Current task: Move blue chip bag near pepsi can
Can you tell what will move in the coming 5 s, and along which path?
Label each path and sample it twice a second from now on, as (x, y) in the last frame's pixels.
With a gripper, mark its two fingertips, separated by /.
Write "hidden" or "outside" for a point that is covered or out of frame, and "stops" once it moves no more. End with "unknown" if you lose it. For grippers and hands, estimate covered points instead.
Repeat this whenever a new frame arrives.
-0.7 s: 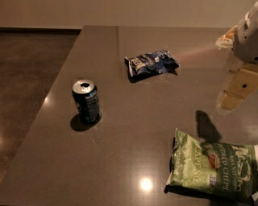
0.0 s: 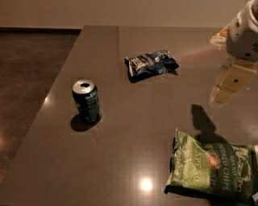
blue chip bag: (152, 64) (152, 64) (152, 64) (152, 64) (152, 64) (151, 65) (146, 66) (140, 73) (134, 80) (127, 89) (119, 101)
blue pepsi can: (87, 102) (87, 102) (87, 102) (87, 102) (87, 102) (87, 102) (87, 102) (87, 102) (87, 102) (86, 102) (78, 108)
robot gripper: (215, 106)/(212, 42) (197, 96)/(197, 42) (182, 90)/(186, 44) (170, 85)/(175, 48) (158, 81)/(164, 51) (153, 78)/(158, 55) (150, 73)/(152, 62) (145, 77)/(148, 67) (140, 82)/(143, 72) (133, 89)/(136, 79) (125, 101)/(128, 89)

